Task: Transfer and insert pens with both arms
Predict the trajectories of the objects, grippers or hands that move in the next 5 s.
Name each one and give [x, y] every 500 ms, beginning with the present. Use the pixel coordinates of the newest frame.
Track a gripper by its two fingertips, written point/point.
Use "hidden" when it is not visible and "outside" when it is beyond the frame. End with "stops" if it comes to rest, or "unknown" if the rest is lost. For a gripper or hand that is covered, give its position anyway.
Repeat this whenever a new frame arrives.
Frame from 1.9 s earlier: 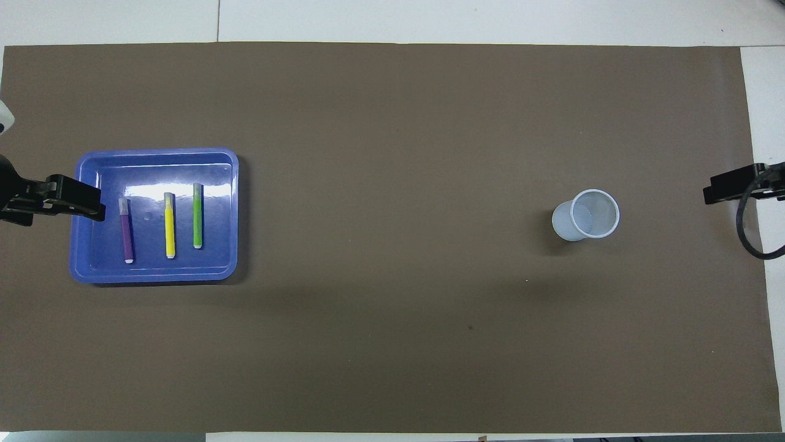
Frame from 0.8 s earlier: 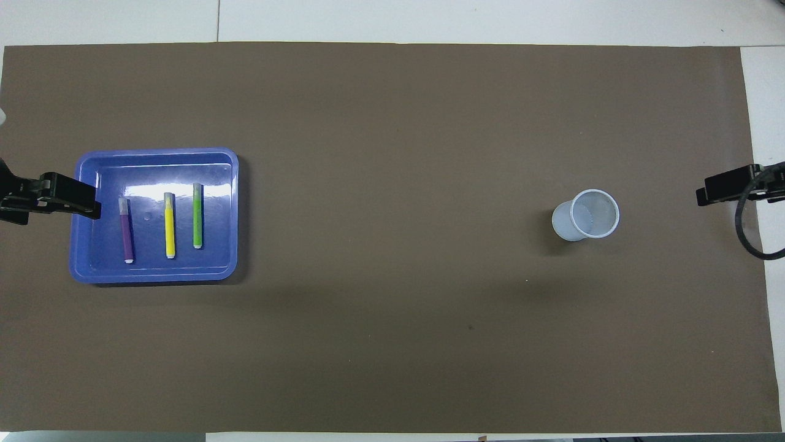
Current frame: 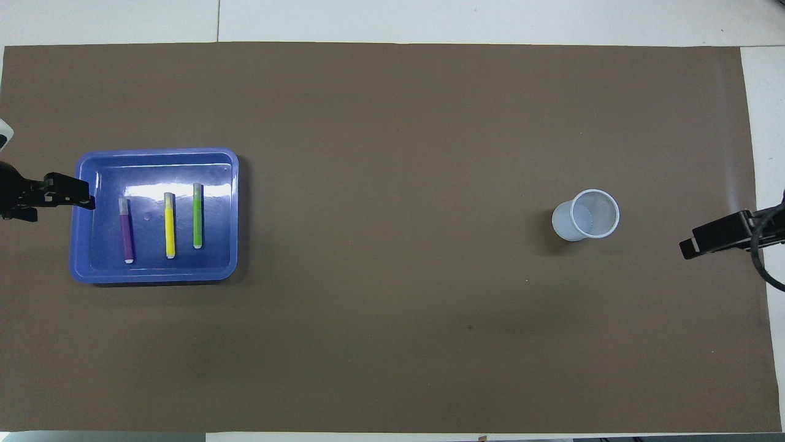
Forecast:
purple pen: [126, 231] [126, 231] [126, 231] [126, 231] [126, 231] [124, 231] [121, 231] [118, 218] [207, 203] [282, 207] [325, 208]
robot's left gripper: [92, 204]/[36, 216] [116, 195]/[71, 205] [135, 204]/[95, 212] [137, 214]/[103, 218] [134, 216]/[108, 219] [126, 217]/[118, 218] [124, 215]/[116, 216] [120, 198]/[112, 201] [192, 184]/[186, 192] [272, 199]/[268, 209] [314, 203]/[311, 213]
robot's right gripper: [744, 244]/[686, 250] [698, 222]/[647, 232] [641, 227]/[593, 227] [585, 207]/[545, 193] [521, 203]/[490, 176] [467, 201]/[441, 165] [430, 204]/[402, 169] [421, 206]/[392, 172] [395, 213]/[365, 177] [372, 225]/[340, 191] [358, 228]/[329, 201]

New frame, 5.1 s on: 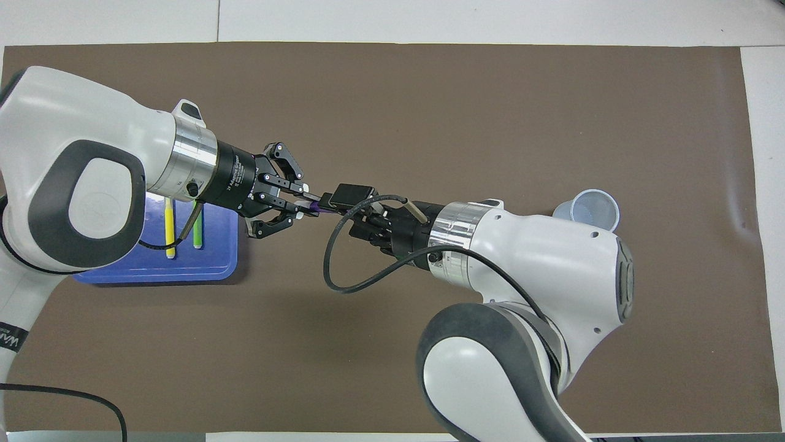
purple pen: [334, 207] [332, 205] [331, 203] [330, 202] [327, 197] [344, 198] [426, 205] [515, 207] [611, 202] [607, 205] [595, 213]
robot's left gripper: [316, 203]/[314, 213] [317, 201]/[315, 211] [316, 198]/[314, 208] [316, 196]/[314, 207] [314, 193]/[312, 203] [317, 184]/[313, 213] [306, 160]/[298, 218] [264, 165]/[238, 213] [178, 181]/[136, 201] [159, 202]/[117, 200] [174, 215]/[135, 211]
robot's right gripper: [354, 228]/[326, 202] [357, 220]/[333, 197] [359, 205]/[340, 186] [356, 206]/[337, 188] [351, 200]/[344, 193] [351, 200]/[344, 193] [441, 201]/[432, 197] [610, 193]/[600, 197] [641, 190]/[631, 194] [615, 194]/[605, 197] [625, 194]/[589, 205]

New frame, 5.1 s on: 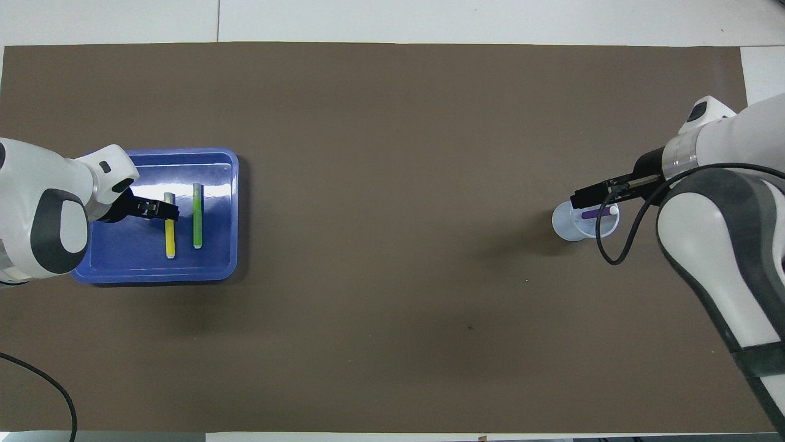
yellow pen: [169, 225] [169, 225] [169, 225] [169, 225] [164, 226] [157, 220] [181, 209] [278, 198] [320, 206] [339, 218] [341, 218]
robot's left gripper: [175, 216]/[137, 212] [178, 217]/[142, 212] [178, 217]/[150, 214] [177, 218]/[157, 214] [171, 216]/[164, 215] [160, 206]/[152, 206] [208, 186]/[200, 191] [276, 193]/[272, 202] [309, 196]/[307, 206] [330, 216]/[327, 227] [330, 212]/[329, 223]
robot's right gripper: [621, 193]/[579, 204] [564, 196]/[525, 188] [492, 203]/[458, 174] [425, 212]/[393, 175] [403, 216]/[372, 177] [402, 217]/[371, 178] [401, 216]/[371, 176] [399, 211]/[370, 169] [382, 220]/[352, 185] [370, 223]/[342, 197] [367, 222]/[342, 199]

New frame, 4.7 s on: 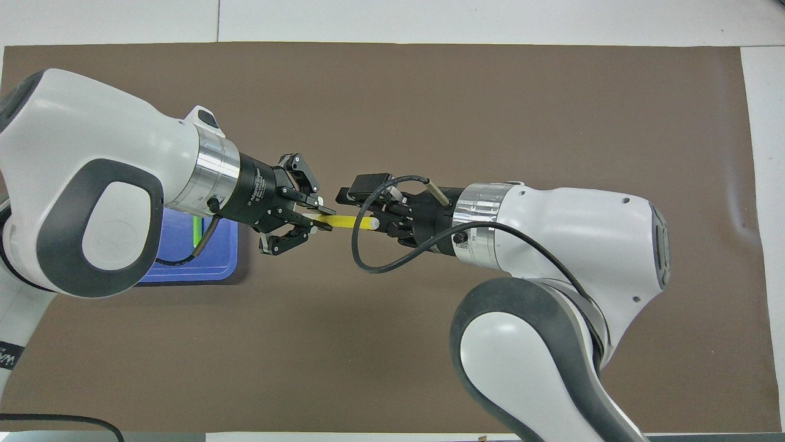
yellow pen: [340, 221] [342, 217] [340, 214] [373, 221] [468, 222] [616, 212] [611, 214] [601, 219] [603, 223] [594, 217] hidden
robot's left gripper: [330, 215]/[327, 226] [331, 212]/[329, 222] [329, 210]/[327, 220] [322, 185]/[315, 229] [249, 165]/[224, 218] [192, 195]/[150, 213] [202, 209]/[158, 208] [216, 211]/[178, 206] [211, 211]/[188, 208] [200, 208]/[193, 207] [190, 205]/[182, 204]
robot's right gripper: [369, 222]/[343, 198] [364, 220]/[343, 201] [357, 215]/[350, 209] [374, 222]/[366, 217] [553, 208]/[543, 209] [650, 203]/[641, 207] [632, 200]/[623, 204] [631, 205]/[613, 212] [627, 198]/[588, 211] [544, 216]/[504, 210] [496, 223]/[456, 201]

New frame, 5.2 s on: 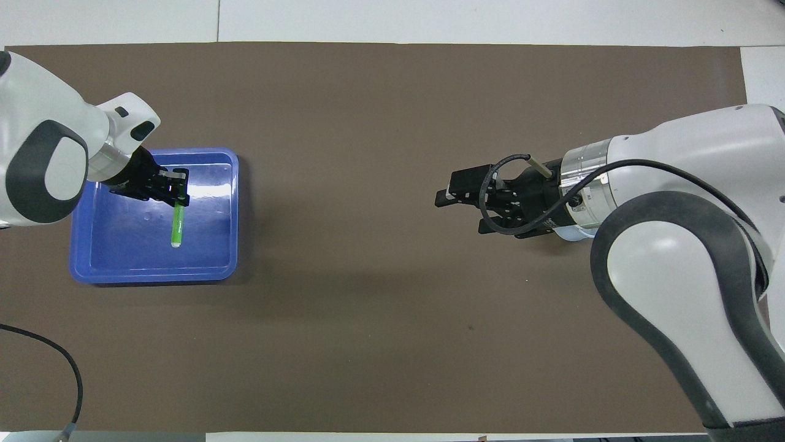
green pen: [178, 216] [203, 216] [300, 229] [320, 226] [325, 221] [328, 218] [329, 217] [329, 217] [343, 221] [483, 206] [579, 191]
robot's left gripper: [187, 202]/[179, 203] [232, 207]/[225, 214] [299, 223]/[295, 232] [312, 219]/[311, 229] [317, 216]/[316, 226] [319, 215]/[318, 225] [319, 214]/[319, 224] [320, 214]/[319, 224] [317, 191]/[313, 241] [310, 181]/[303, 241] [280, 183]/[260, 237]
robot's right gripper: [479, 226]/[440, 201] [447, 219]/[409, 186] [403, 217]/[368, 176] [375, 237]/[338, 204] [362, 234]/[338, 213] [359, 229]/[338, 210] [359, 221]/[341, 204] [353, 216]/[346, 209] [366, 223]/[358, 217] [513, 201]/[504, 201] [616, 165]/[607, 171]

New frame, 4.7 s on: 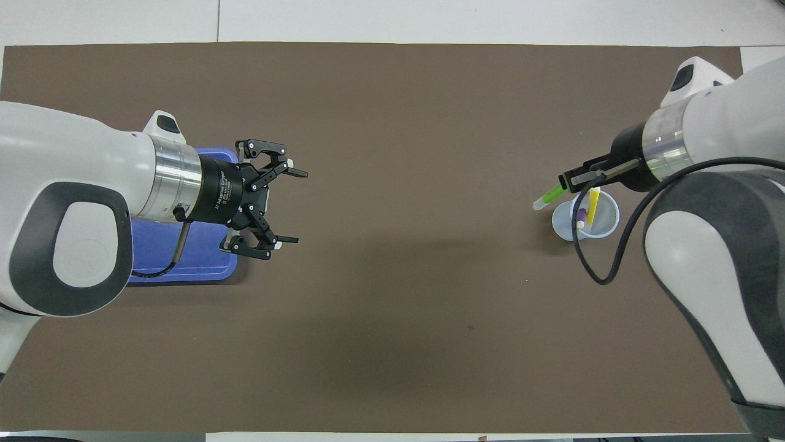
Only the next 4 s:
green pen: [558, 192] [593, 191] [604, 214] [600, 218] stops
robot's left gripper: [301, 178]/[292, 237] [244, 190]/[211, 237] [160, 197]/[99, 220] [123, 225]/[56, 216] [145, 205]/[82, 201] [131, 199]/[66, 198] [125, 198]/[61, 198] stops
robot's right gripper: [577, 178]/[568, 181] [610, 175]/[602, 180] [622, 197]/[614, 202] [646, 192]/[610, 216] [700, 191]/[648, 215] [773, 196]/[707, 209] [779, 205]/[710, 211] stops

